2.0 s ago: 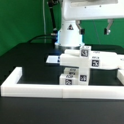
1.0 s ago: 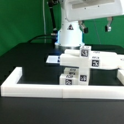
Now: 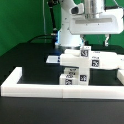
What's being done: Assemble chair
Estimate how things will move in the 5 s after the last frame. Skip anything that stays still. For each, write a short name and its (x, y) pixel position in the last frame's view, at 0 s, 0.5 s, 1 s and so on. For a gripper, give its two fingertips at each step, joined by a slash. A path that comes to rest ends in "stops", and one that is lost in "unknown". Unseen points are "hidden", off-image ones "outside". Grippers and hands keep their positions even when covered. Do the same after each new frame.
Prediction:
white cube chair nut: hidden hidden hidden hidden hidden hidden hidden (90, 50) (85, 46) (81, 40) (82, 38)
gripper: (88, 45)/(104, 45) (90, 54)/(104, 56) (87, 54)/(101, 55) (83, 61)/(98, 64) (87, 63)/(99, 64) (89, 63)/(96, 64) (89, 59)/(95, 60) (86, 50)/(93, 50) (84, 47)/(91, 47) (78, 41)/(86, 41) (78, 37)/(86, 38)

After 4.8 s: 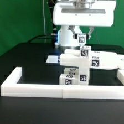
white cube chair nut: (82, 39) (84, 37) (89, 40) (90, 42) (90, 43) (89, 44) (89, 44) (88, 44) (88, 43) (87, 43) (88, 44)
gripper: (77, 40)/(86, 40) (79, 36)/(88, 36) (84, 39)/(92, 39) (85, 41)/(93, 42) (85, 43)/(94, 43) (84, 43)/(93, 43) (84, 43)/(92, 44) (84, 43)/(93, 44) (83, 42)/(92, 42) (83, 39)/(91, 40) (82, 43)/(91, 43)

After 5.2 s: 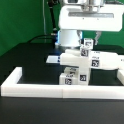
gripper: (83, 43)/(92, 44) (84, 45)/(92, 46) (83, 45)/(92, 46) (83, 45)/(92, 46) (83, 45)/(92, 46) (83, 45)/(92, 46) (84, 45)/(92, 46) (86, 45)/(93, 46) (82, 45)/(98, 47) (82, 45)/(100, 47) (83, 45)/(102, 46)

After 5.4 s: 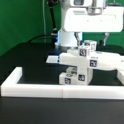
gripper: (82, 46)/(100, 45) (82, 45)/(96, 45) (85, 45)/(93, 45) (85, 45)/(93, 45) (85, 45)/(94, 46) (87, 45)/(94, 46) (88, 45)/(95, 46) (86, 45)/(98, 46) (83, 45)/(101, 46) (82, 45)/(102, 45) (82, 45)/(100, 45)

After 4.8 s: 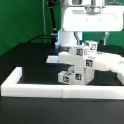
gripper: (82, 45)/(101, 45) (85, 45)/(97, 45) (87, 45)/(96, 45) (88, 45)/(96, 45) (90, 45)/(96, 46) (90, 45)/(97, 46) (86, 45)/(103, 46) (85, 45)/(104, 46) (84, 45)/(103, 45) (88, 45)/(98, 45) (89, 45)/(98, 45)

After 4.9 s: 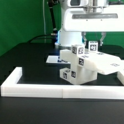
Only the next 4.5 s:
gripper: (89, 45)/(98, 45) (89, 45)/(98, 45) (91, 45)/(98, 46) (92, 45)/(97, 46) (91, 45)/(100, 46) (89, 45)/(107, 46) (87, 46)/(106, 46) (86, 46)/(103, 46) (90, 46)/(99, 46) (91, 46)/(99, 46)

